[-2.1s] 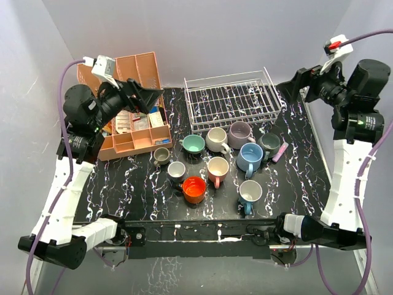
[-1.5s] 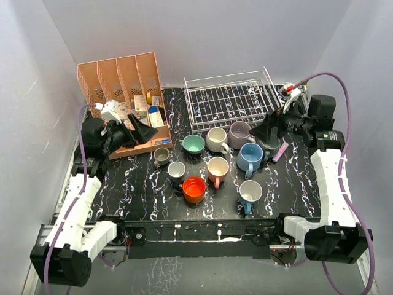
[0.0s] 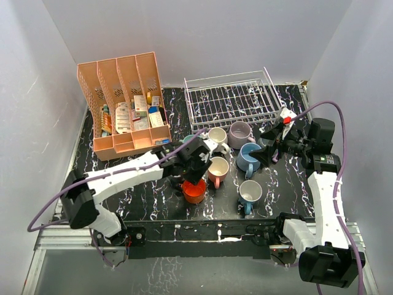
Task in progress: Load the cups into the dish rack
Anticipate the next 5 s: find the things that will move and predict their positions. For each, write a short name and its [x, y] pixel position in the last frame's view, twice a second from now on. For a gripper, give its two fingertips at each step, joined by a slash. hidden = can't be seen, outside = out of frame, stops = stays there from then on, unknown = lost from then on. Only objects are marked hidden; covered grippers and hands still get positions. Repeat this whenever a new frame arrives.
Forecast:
orange mug: [193, 190] [193, 190] [196, 190] [199, 181] [201, 168] [203, 153] [218, 128] [225, 111] [225, 106] [225, 101] [224, 101]
robot's left gripper: [193, 175]/[199, 180] [191, 174]/[197, 182] [193, 179]/[195, 181] [193, 182]/[193, 182] [189, 176]/[189, 176] [193, 148]/[193, 148] [215, 126]/[215, 126] [219, 111]/[219, 111] [220, 108]/[220, 108] stops
robot's right gripper: [249, 154]/[260, 136] [250, 154]/[260, 137] [250, 154]/[261, 137] [250, 155]/[260, 138] [248, 158]/[256, 140] [247, 161]/[251, 143] [247, 154]/[247, 137] [235, 141]/[234, 129] [226, 133]/[224, 127] [225, 128]/[223, 125] [225, 124]/[223, 122]

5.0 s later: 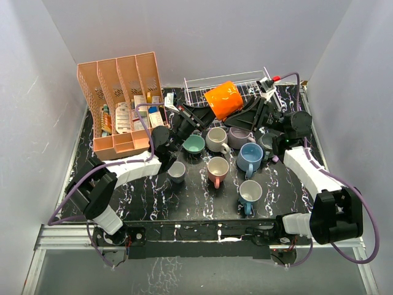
orange mug: [224, 101] [224, 101] [225, 103] [234, 93] [246, 74] [242, 78] [247, 79] [252, 82] stops
robot's left gripper: [220, 106]/[220, 106] [220, 108]/[220, 108] [217, 117]/[216, 114] [186, 115]/[193, 112] [147, 135]/[166, 137] [134, 144]/[156, 148] [133, 145]/[155, 149] stops
robot's right gripper: [225, 124]/[223, 122] [223, 122]/[223, 122] [224, 126]/[224, 126] [235, 110]/[235, 110] [246, 83]/[247, 82] [244, 89]/[245, 89] [251, 88]/[252, 88] [256, 91]/[258, 90] [254, 86]/[262, 85] [252, 76]/[261, 73] [250, 86]/[250, 86]

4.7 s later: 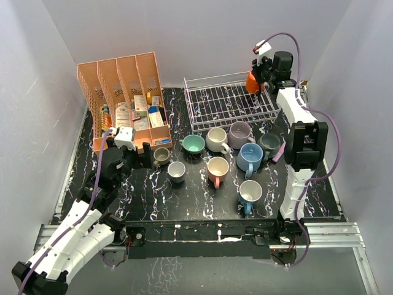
robot's left gripper: [131, 146]/[153, 149] [131, 146]/[153, 149] [131, 146]/[153, 149] [133, 146]/[154, 150] [147, 148]/[166, 152] [162, 156]/[173, 153] [168, 149]/[181, 146] [189, 160]/[198, 162] [183, 172]/[186, 173] [185, 176]/[186, 177] [185, 176]/[185, 176]
robot's right gripper: [253, 72]/[253, 71] [254, 91]/[254, 90] [262, 88]/[262, 88] [270, 81]/[271, 81] [249, 101]/[258, 93] [240, 142]/[244, 129] [246, 149]/[249, 138] stops

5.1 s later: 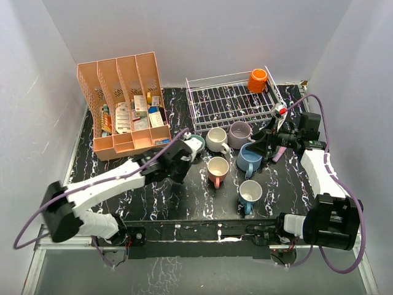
small grey-blue patterned cup: hidden [195, 157] [208, 129] [215, 104] [221, 103] [226, 108] [227, 109] [227, 109] [226, 110] [224, 112] [229, 108]
robot's left gripper: [185, 175]/[185, 175] [196, 164]/[196, 164] [204, 124]/[204, 124] [208, 98]/[208, 98] [214, 98]/[214, 98] [219, 103]/[219, 102] [220, 104]/[219, 104] [220, 103]/[219, 103] [220, 104]/[220, 104] [221, 109]/[212, 100] [204, 118]/[195, 107]
robot's right gripper: [246, 147]/[251, 137] [246, 153]/[249, 141] [248, 143]/[252, 123] [248, 133]/[251, 107] [234, 125]/[236, 101] [233, 118]/[238, 93] [232, 124]/[236, 102] [227, 122]/[229, 107] [229, 113]/[229, 110] [227, 118]/[227, 115] [230, 122]/[230, 120]

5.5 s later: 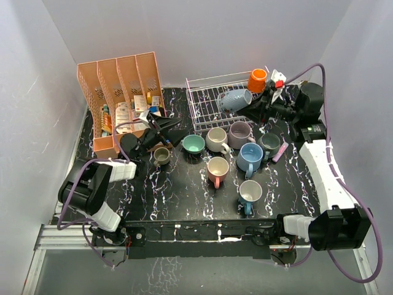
small grey-blue patterned cup: [235, 101] [241, 89] [250, 87] [257, 93] stops
robot's left gripper: [188, 131]/[182, 121] [165, 122]/[175, 120] [141, 146]/[160, 151] [135, 143]/[155, 148] stops
robot's right gripper: [238, 112]/[239, 109] [244, 100]/[246, 99] [257, 93]/[259, 92] [262, 98]/[263, 97] [263, 100]/[265, 99] [262, 99]/[268, 96] [263, 94]/[269, 90] [259, 87]/[262, 84] [255, 100]/[256, 100] [264, 95]/[265, 95] [269, 91]/[270, 90]

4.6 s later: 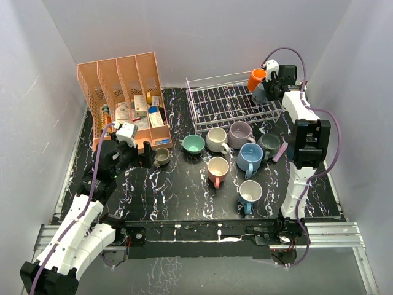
robot's left gripper: [136, 144]/[156, 150] [136, 144]/[156, 150] [137, 144]/[156, 150] [136, 144]/[156, 150] [136, 144]/[156, 150] [136, 144]/[156, 151] [137, 144]/[156, 151] [140, 147]/[159, 151] [152, 137]/[169, 134] [153, 149]/[161, 148] [167, 144]/[169, 145]
robot's right gripper: [266, 94]/[267, 93] [265, 95]/[267, 93] [258, 94]/[259, 94] [256, 99]/[257, 99] [263, 94]/[264, 94] [267, 94]/[269, 93] [265, 97]/[266, 96] [259, 97]/[263, 94] [244, 117]/[247, 111] [249, 134]/[252, 129] [253, 134]/[256, 130]

